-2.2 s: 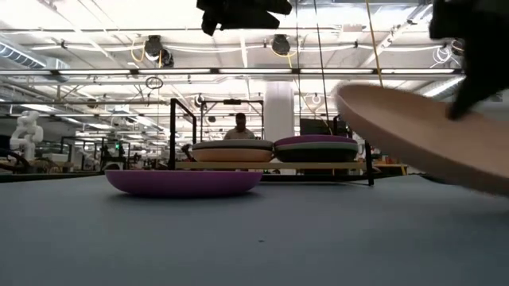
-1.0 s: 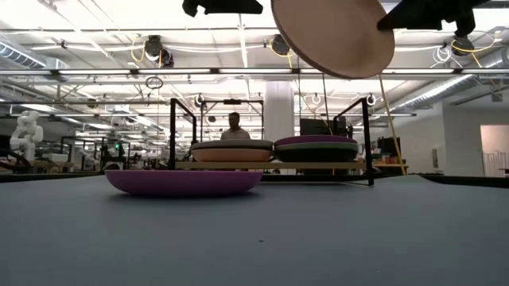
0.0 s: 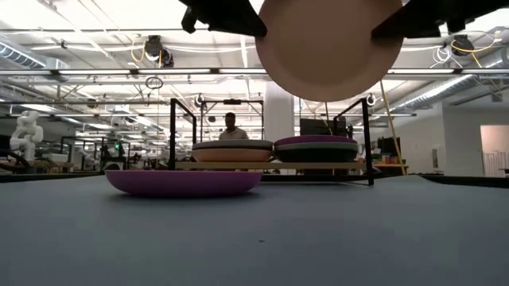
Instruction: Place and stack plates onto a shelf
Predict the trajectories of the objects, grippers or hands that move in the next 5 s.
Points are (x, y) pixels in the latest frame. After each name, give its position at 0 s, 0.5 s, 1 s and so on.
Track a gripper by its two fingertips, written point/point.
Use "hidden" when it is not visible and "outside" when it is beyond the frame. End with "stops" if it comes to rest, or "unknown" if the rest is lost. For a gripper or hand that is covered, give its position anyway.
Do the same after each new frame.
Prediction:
pink plate: (329, 33) (302, 41) (275, 48) (258, 86) (265, 110) (282, 116) (293, 124) (296, 118) (301, 84) (300, 99) (301, 104)
robot's left gripper: (265, 29)/(266, 28) (249, 37)/(249, 36) (227, 68)/(228, 67) (207, 98)/(208, 97) (211, 118)/(212, 117) (216, 117)/(218, 116) (234, 103)/(236, 101) (254, 48)/(266, 34) (236, 2)/outside (234, 36)/(232, 31) (234, 39)/(232, 30)
robot's right gripper: (375, 34)/(381, 35) (377, 14)/(374, 14) (345, 1)/(349, 4) outside (321, 51)/(327, 58) (322, 78)/(327, 82) (332, 100)/(332, 100) (330, 89)/(330, 89) (323, 64)/(323, 64) (312, 76)/(312, 76) (308, 83)/(308, 83)

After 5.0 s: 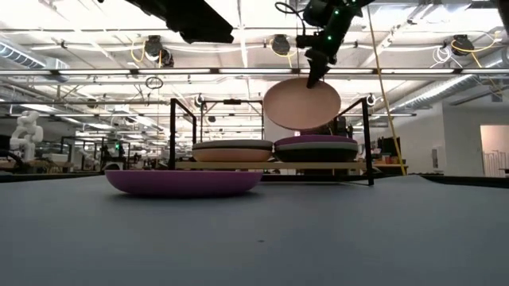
pink plate: (301, 104) (309, 114) (313, 114) (317, 126) (321, 137) stops
purple plate: (184, 182) (184, 182) (184, 182) (184, 182) (184, 182) (184, 182) (184, 182) (184, 182) (184, 182) (184, 182) (204, 157)
robot's left gripper: (234, 39)/(232, 30) (234, 38)/(232, 28) (234, 37)/(232, 26) (233, 37)/(232, 25) (233, 34)/(231, 21) (233, 34)/(231, 21) (232, 28)/(228, 12) (217, 58)/(211, 41) (165, 126)/(140, 117) (158, 183)/(138, 196) (163, 180)/(162, 181)
robot's right gripper: (308, 83)/(308, 83) (313, 96)/(313, 96) (314, 97)/(314, 97) (314, 97)/(314, 97) (320, 107)/(320, 107) (311, 98)/(311, 98) (317, 63)/(317, 66) (347, 63)/(346, 68) (378, 95)/(371, 101) (380, 78)/(372, 85) (378, 74)/(371, 81)

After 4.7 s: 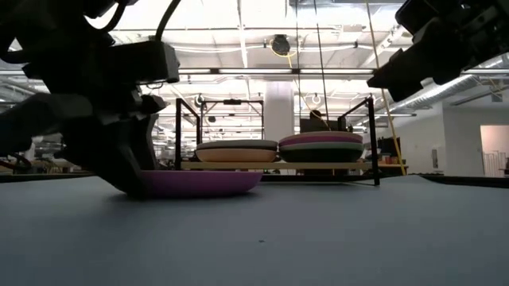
purple plate: (184, 182) (217, 141) (250, 100) (254, 97) (250, 103) (244, 111) (241, 120) (238, 127) (233, 129) (234, 133) (236, 139)
robot's left gripper: (159, 190)/(147, 200) (172, 157)/(171, 158) (239, 92)/(239, 92) (261, 90)/(261, 90) (257, 98)/(257, 99) (255, 104)/(255, 104) (250, 115)/(251, 115) (250, 119)/(250, 120) (246, 121)/(247, 122) (248, 123)/(248, 124) (251, 125)/(254, 126)
robot's right gripper: (379, 75)/(371, 82) (379, 74)/(371, 81) (379, 74)/(371, 81) (378, 74)/(377, 75) stops

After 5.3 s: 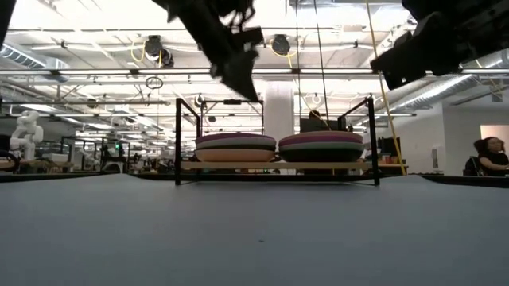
robot's left gripper: (255, 103)/(257, 103) (264, 29)/(264, 29) (202, 22)/(202, 22) (159, 51)/(159, 51) (148, 70)/(148, 70) (133, 68)/(133, 68) (128, 57)/(128, 57) (126, 49)/(126, 49) (126, 40)/(126, 40) (126, 39)/(126, 39) (133, 67)/(133, 67)
robot's right gripper: (376, 66)/(376, 66) (371, 50)/(371, 50) (368, 41)/(368, 41) (386, 52)/(386, 52) (404, 56)/(404, 56) (427, 61)/(427, 61) (432, 57)/(432, 57) (444, 49)/(444, 49) (435, 59)/(435, 59) (422, 65)/(422, 65) (407, 74)/(407, 74)

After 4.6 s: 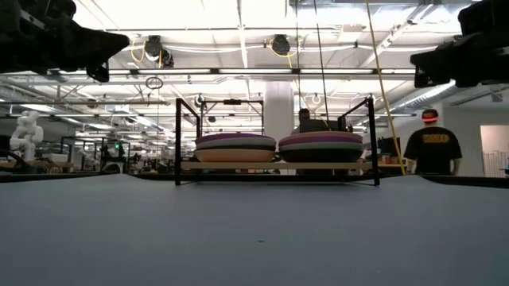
robot's left gripper: (126, 39)/(126, 39) (134, 75)/(134, 75) (134, 69)/(134, 69) (122, 61)/(122, 61) (123, 70)/(123, 70) (123, 69)/(123, 69) (124, 57)/(124, 57) (124, 57)/(124, 57) (123, 71)/(123, 71) stops
robot's right gripper: (417, 69)/(417, 69) (407, 73)/(407, 73) stops

